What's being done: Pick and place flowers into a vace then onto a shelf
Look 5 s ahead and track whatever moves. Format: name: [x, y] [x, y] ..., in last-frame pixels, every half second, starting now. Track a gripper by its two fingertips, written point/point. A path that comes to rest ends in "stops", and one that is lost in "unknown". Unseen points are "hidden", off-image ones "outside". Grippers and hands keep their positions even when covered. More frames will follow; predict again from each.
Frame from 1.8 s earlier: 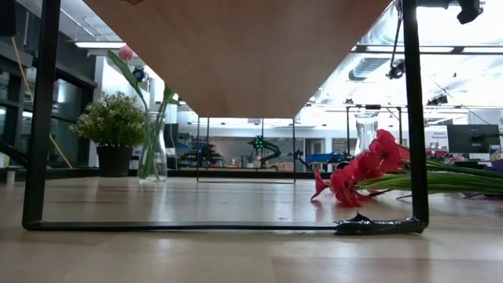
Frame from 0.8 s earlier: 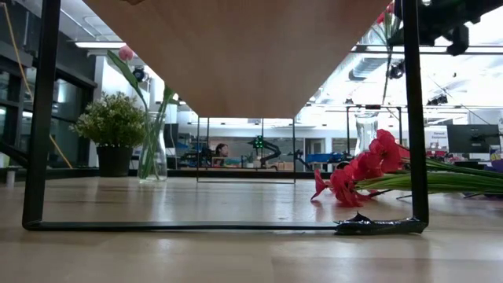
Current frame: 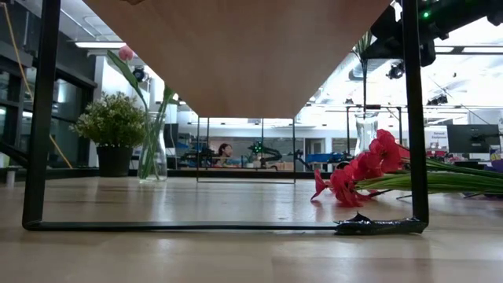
red flower bunch: [363, 57] [364, 67] [360, 77] [357, 81] [356, 90] [356, 102] stops
robot's right gripper: [363, 56]/[363, 56] [365, 66]/[365, 66] [360, 76]/[360, 76] [356, 78]/[357, 79] [351, 76]/[356, 78] [355, 62]/[359, 65] [359, 47]/[363, 50] [367, 7]/[368, 13] outside outside outside

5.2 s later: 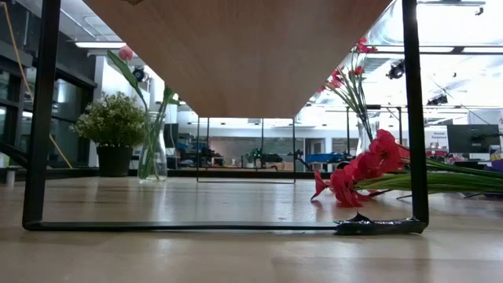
robot's right gripper: outside outside/[494, 9] outside/[496, 11] [485, 9]/[484, 26] outside outside outside outside outside outside outside

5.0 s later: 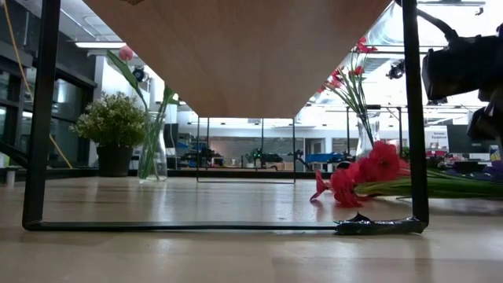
red flower bunch: [424, 180] [425, 181] [428, 175] [427, 175] [425, 178] [420, 141] [417, 104] [417, 79] hidden hidden hidden
robot's right gripper: outside outside outside outside outside [496, 151]/[496, 152] [454, 90]/[454, 90] [466, 74]/[466, 74] [449, 50]/[449, 50] outside outside

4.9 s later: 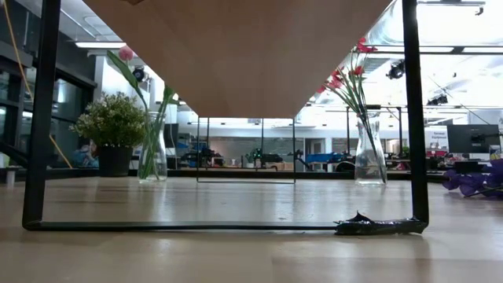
red flower bunch: hidden hidden [412, 2] [416, 14] [417, 32] [418, 45] [412, 42] [401, 45] [389, 55] [378, 66] [370, 81]
robot's right gripper: outside outside outside [417, 16]/[417, 16] [418, 29]/[418, 29] [416, 54]/[416, 54] [407, 53]/[407, 53] [382, 60]/[382, 60] [373, 60]/[373, 60] [377, 63]/[377, 63] [370, 77]/[370, 77]

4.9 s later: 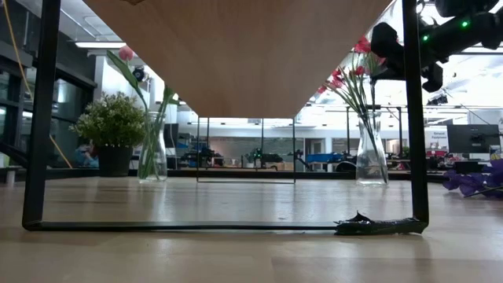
red flower bunch: [371, 81] [368, 83] [366, 85] [364, 88] [364, 89] stops
robot's right gripper: [372, 75]/[372, 75] [367, 76]/[367, 76] [365, 80]/[366, 80] [361, 82]/[362, 82] [361, 82]/[361, 82] [359, 81]/[361, 82] [355, 78]/[360, 83] [358, 77]/[362, 82] [370, 75]/[374, 81] [371, 74]/[374, 79] [362, 72]/[366, 77]

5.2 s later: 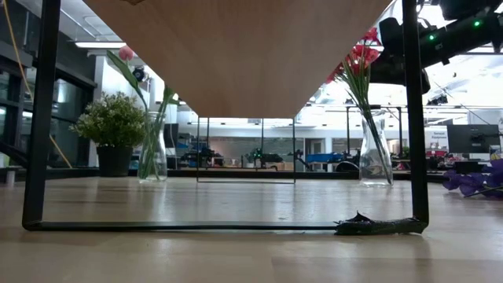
robot's right gripper: [360, 74]/[364, 79] [360, 75]/[361, 77] [361, 79]/[361, 79] [364, 86]/[364, 86] [364, 90]/[365, 90] [365, 92]/[365, 93] [373, 92]/[374, 94] [383, 87]/[383, 89] [395, 76]/[395, 77] [406, 49]/[406, 49] outside

